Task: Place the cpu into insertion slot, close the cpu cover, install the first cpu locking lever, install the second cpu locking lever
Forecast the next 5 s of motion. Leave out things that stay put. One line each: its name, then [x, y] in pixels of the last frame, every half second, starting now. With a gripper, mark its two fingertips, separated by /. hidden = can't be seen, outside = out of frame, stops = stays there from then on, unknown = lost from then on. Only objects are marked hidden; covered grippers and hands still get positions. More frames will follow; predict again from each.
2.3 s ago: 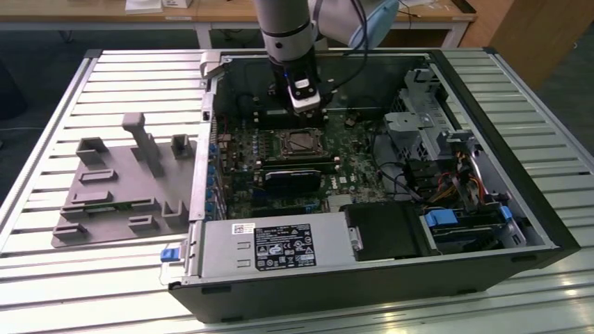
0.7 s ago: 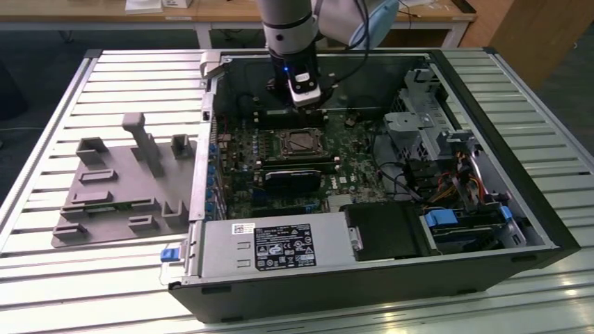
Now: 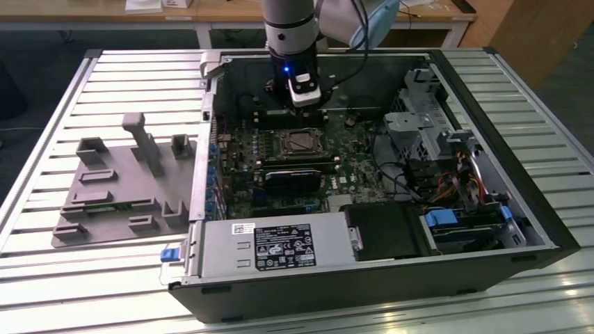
gripper: [302, 125]/[302, 125] [303, 128]/[303, 128] [303, 130]/[303, 130] [304, 133]/[304, 133] [304, 136]/[304, 136] stops

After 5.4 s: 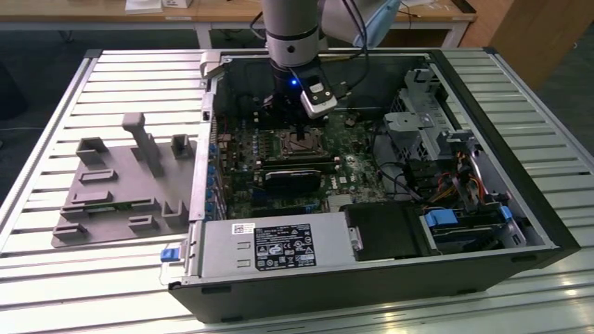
gripper: [302, 139]/[302, 139] [301, 139]/[301, 139] [301, 139]/[301, 139] [301, 136]/[301, 136] [302, 133]/[302, 133] [302, 132]/[302, 132] [302, 132]/[302, 132] [302, 132]/[302, 132] [302, 130]/[302, 130] [302, 127]/[302, 127] [303, 123]/[303, 123]

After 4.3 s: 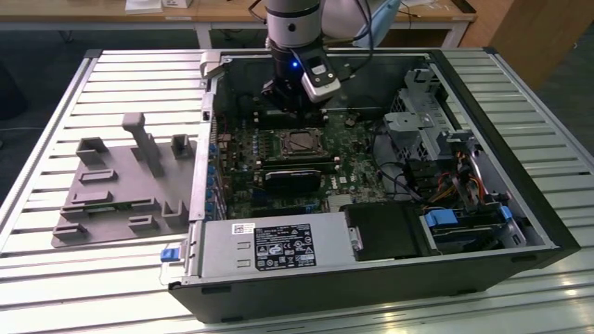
gripper: [302, 128]/[302, 128] [303, 125]/[302, 125] [303, 123]/[303, 123] [303, 124]/[303, 124] [303, 124]/[303, 124] [303, 126]/[303, 126] [304, 129]/[303, 129] [304, 133]/[304, 133] [305, 136]/[305, 136] [305, 140]/[305, 140] [303, 142]/[303, 142]

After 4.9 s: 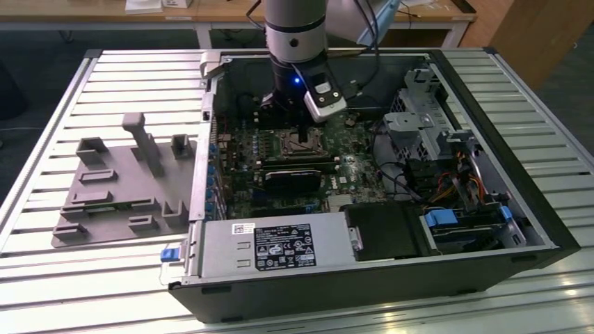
gripper: [304, 141]/[304, 141] [301, 143]/[301, 143] [300, 146]/[299, 146] [298, 149]/[298, 149] [296, 152]/[296, 152] [295, 154]/[295, 154] [294, 156]/[294, 156] [293, 157]/[293, 157] [291, 156]/[291, 156] stops

